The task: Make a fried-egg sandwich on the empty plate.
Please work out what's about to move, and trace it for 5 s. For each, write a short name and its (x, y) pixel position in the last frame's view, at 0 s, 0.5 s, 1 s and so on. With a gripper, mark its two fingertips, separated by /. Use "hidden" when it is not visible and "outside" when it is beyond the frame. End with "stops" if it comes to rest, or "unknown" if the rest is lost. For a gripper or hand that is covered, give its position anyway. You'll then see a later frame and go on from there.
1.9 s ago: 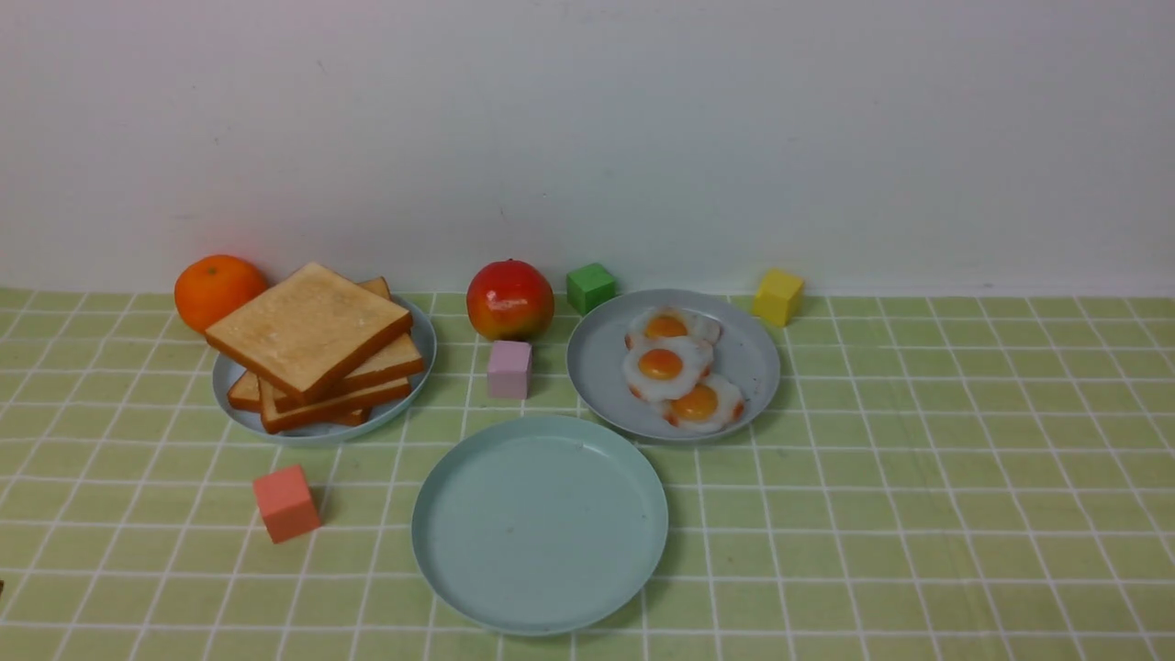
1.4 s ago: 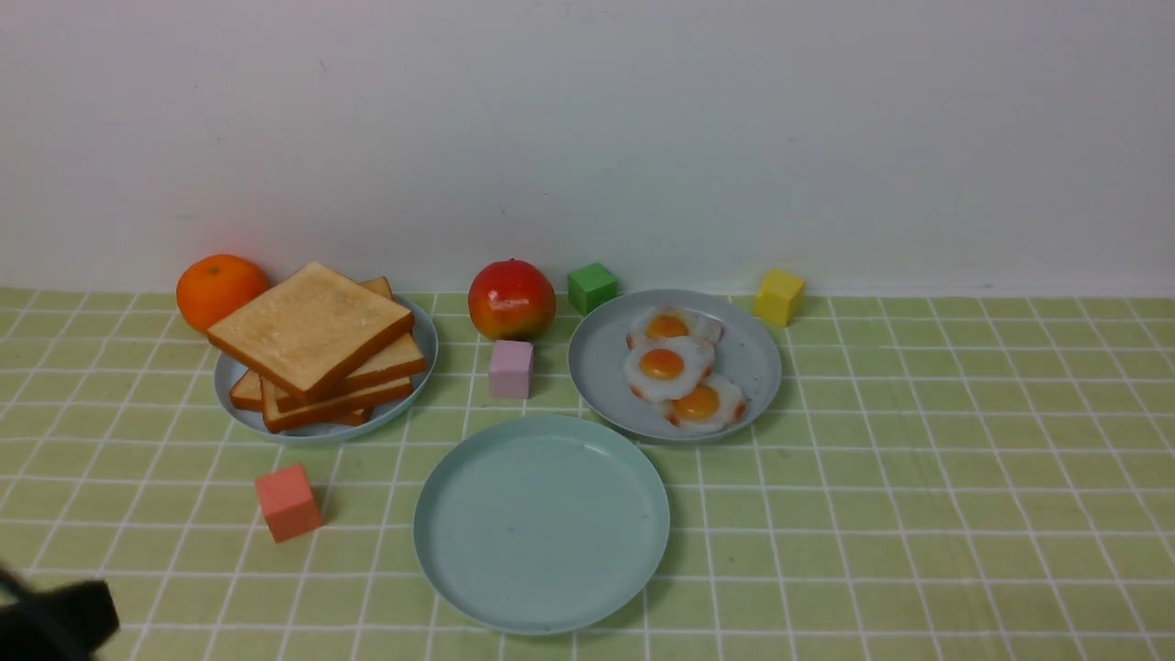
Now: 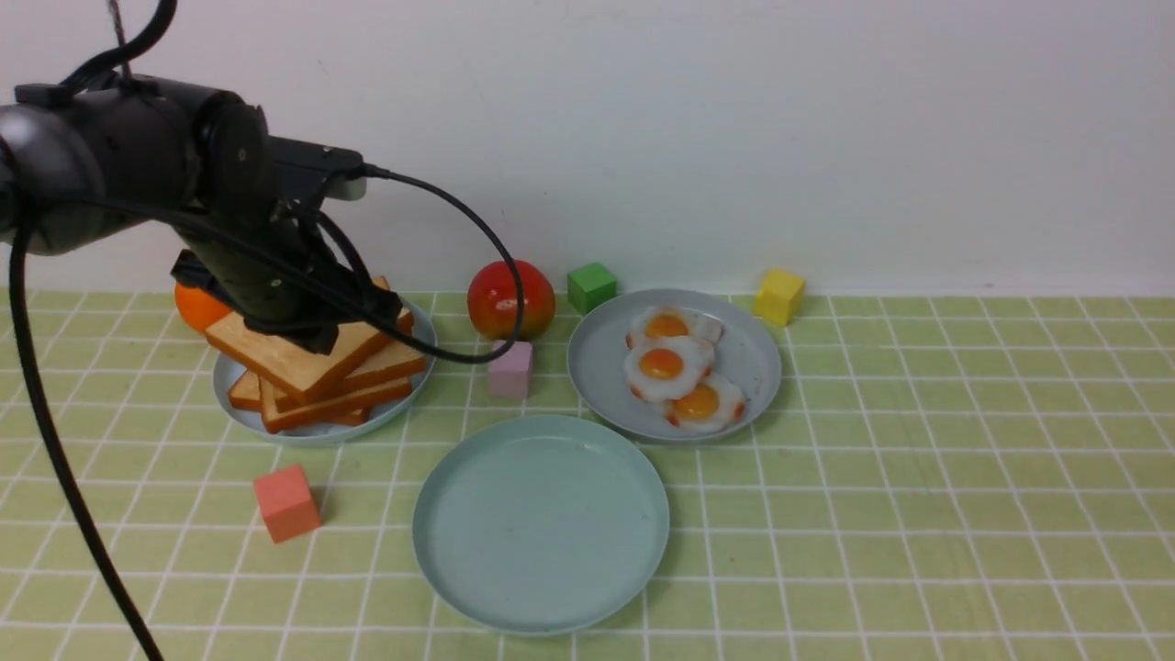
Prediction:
toast slice: (308, 334) (302, 336) (295, 338) (364, 351) (503, 467) (534, 517) stops
robot's left gripper: (326, 344)/(331, 346) (334, 330)/(380, 354) (348, 342)/(359, 349) (487, 372)/(492, 375) (567, 498)/(571, 504) (555, 455)/(604, 498) (355, 345)/(355, 345) (234, 559)/(234, 559) (229, 521)/(229, 521) stops
robot's right gripper: outside outside outside outside outside outside (908, 415)/(933, 412) (703, 355)/(725, 358) (688, 356)/(728, 369) (683, 356)/(721, 369) (672, 345)/(709, 361)

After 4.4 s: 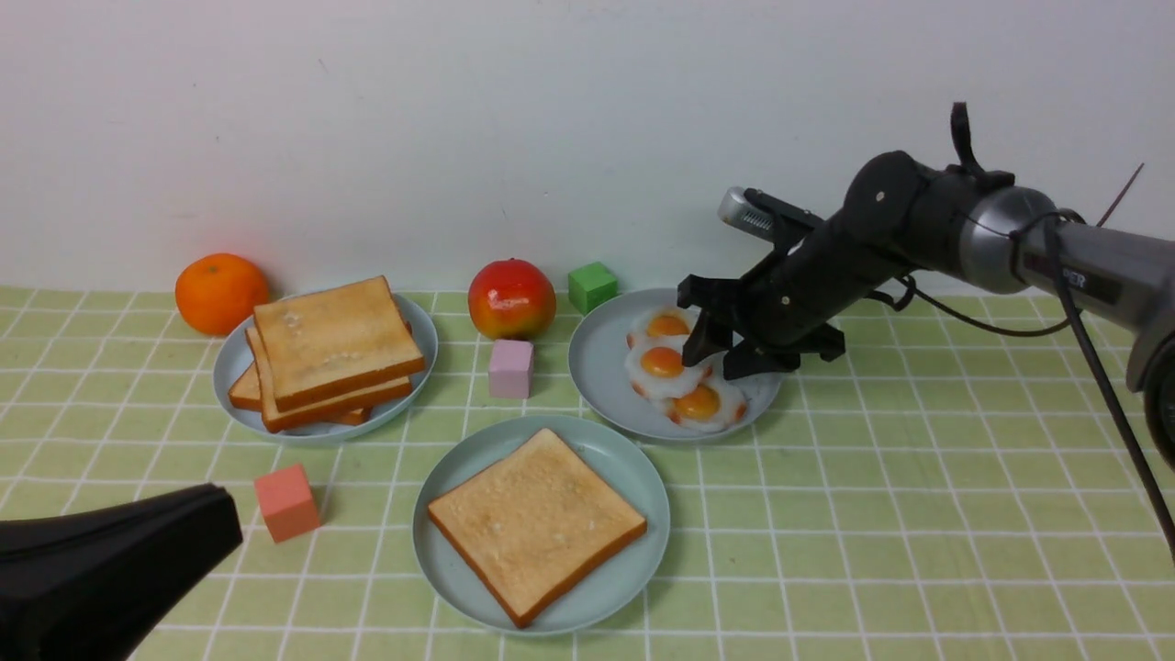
fried egg: (666, 367) (665, 369) (664, 370) (662, 371) (661, 363) (666, 333) (655, 347) (600, 413) (547, 476) (519, 517) (523, 523)
robot's left gripper: (227, 519)/(227, 519) (227, 519)/(227, 519) (227, 519)/(227, 519) (227, 519)/(227, 519) (227, 519)/(227, 519) (226, 545)/(226, 545) (228, 577)/(228, 578) (224, 595)/(227, 596) (224, 599)/(226, 600) (223, 599)/(226, 601) (215, 637)/(220, 641)
robot's right gripper: (684, 357)/(722, 370) (673, 346)/(709, 362) (674, 345)/(708, 360) (675, 351)/(708, 365) (681, 349)/(697, 357) (691, 268)/(700, 271) (675, 309)/(685, 312) (623, 361)/(633, 364) (548, 430)/(558, 433) (539, 467)/(555, 472) (636, 413)/(671, 419)

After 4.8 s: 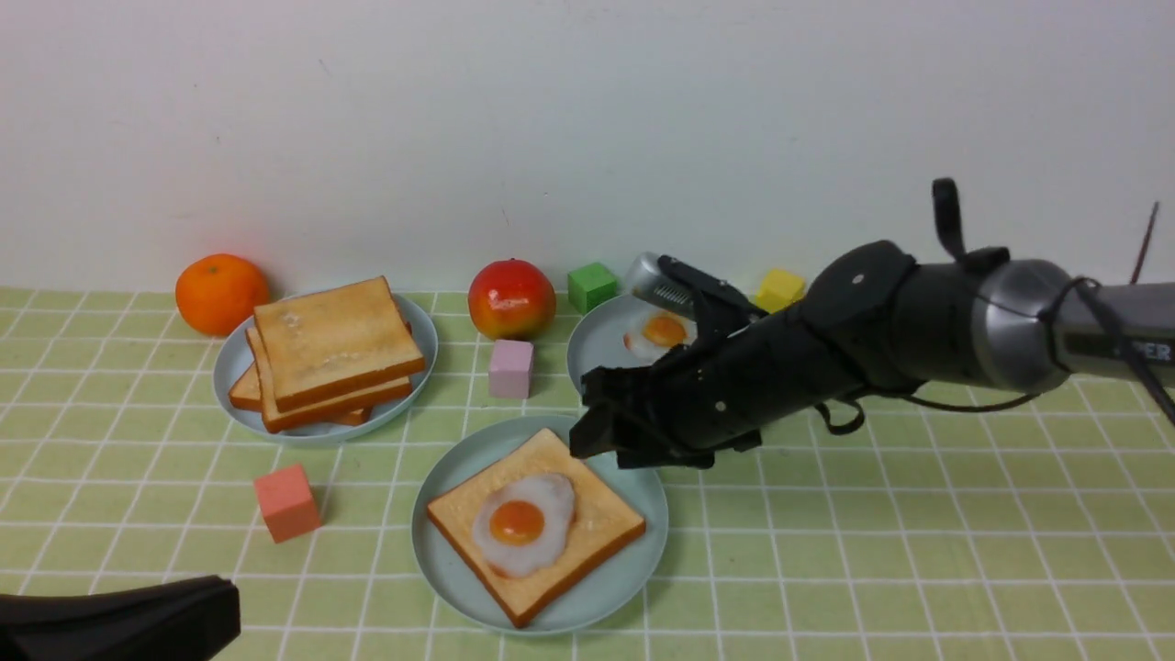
toast slice: (336, 343) (336, 343) (336, 343) (336, 343) (336, 343) (336, 343) (324, 330) (347, 355) (494, 499) (520, 507) (521, 509)
robot's left gripper: (221, 607)/(226, 610) (254, 658)/(259, 659) (366, 585)/(366, 585) (331, 375)/(331, 375) (348, 351)/(367, 371) (354, 350)/(379, 384) (361, 370)/(371, 385) (388, 320)/(392, 323) (567, 505)/(572, 509) (577, 525)/(580, 529) (568, 513)/(608, 552)
robot's right gripper: (569, 443)/(612, 454) (799, 396)/(804, 395) (1086, 444)/(1089, 443) outside outside outside outside outside outside outside outside

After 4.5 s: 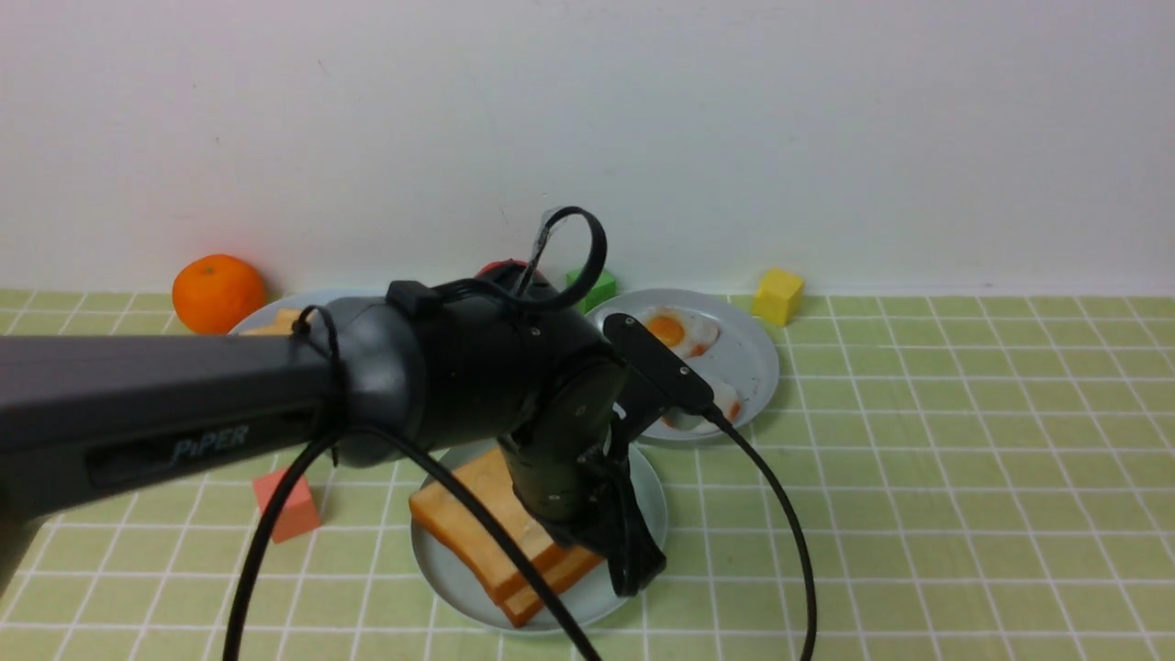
robot's left gripper: (577, 525)/(580, 529) (568, 513)/(608, 552) (566, 322)/(566, 322) (262, 574)/(262, 574) outside outside outside outside outside (93, 633)/(93, 633) outside

